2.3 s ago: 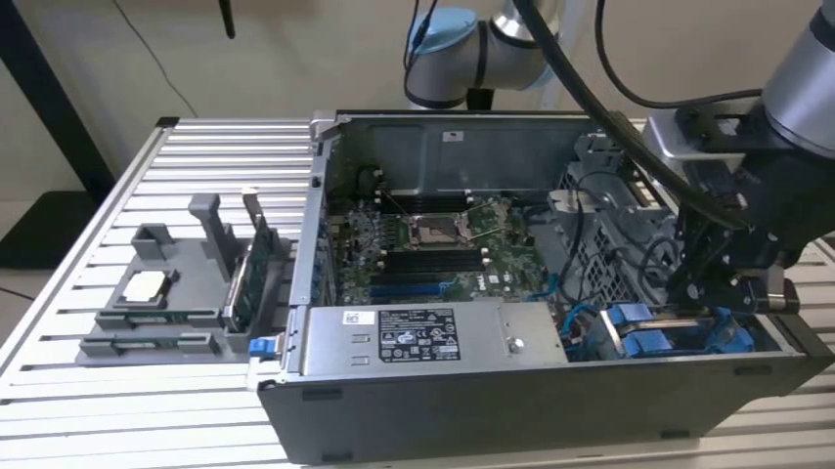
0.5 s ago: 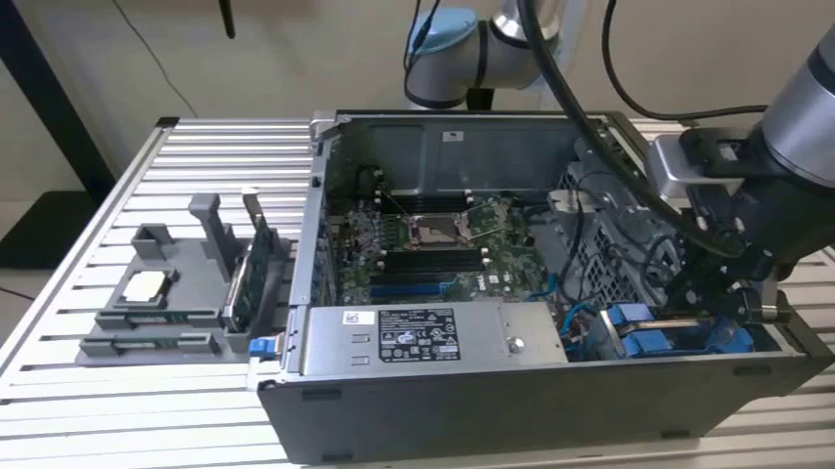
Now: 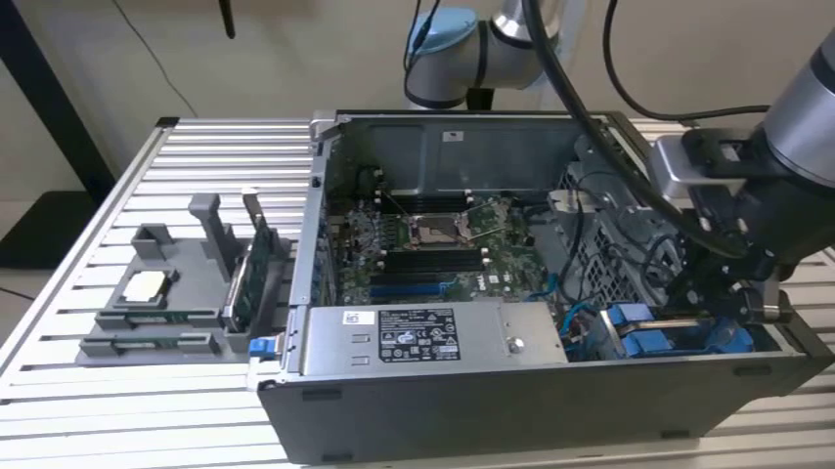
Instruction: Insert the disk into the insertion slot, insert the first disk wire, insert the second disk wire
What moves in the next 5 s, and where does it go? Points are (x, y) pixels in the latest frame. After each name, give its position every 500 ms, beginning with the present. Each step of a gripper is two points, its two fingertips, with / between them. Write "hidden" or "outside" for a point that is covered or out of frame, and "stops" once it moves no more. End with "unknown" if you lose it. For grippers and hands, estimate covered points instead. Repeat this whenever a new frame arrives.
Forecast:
gripper: (680, 295)/(682, 301) (679, 295)/(682, 301) (679, 295)/(682, 301) (679, 296)/(682, 302) (679, 298)/(681, 304) (677, 300)/(679, 306) (675, 296)/(680, 309) (683, 285)/(689, 299) (692, 274)/(697, 287) (700, 262)/(706, 276) (705, 256)/(711, 270)

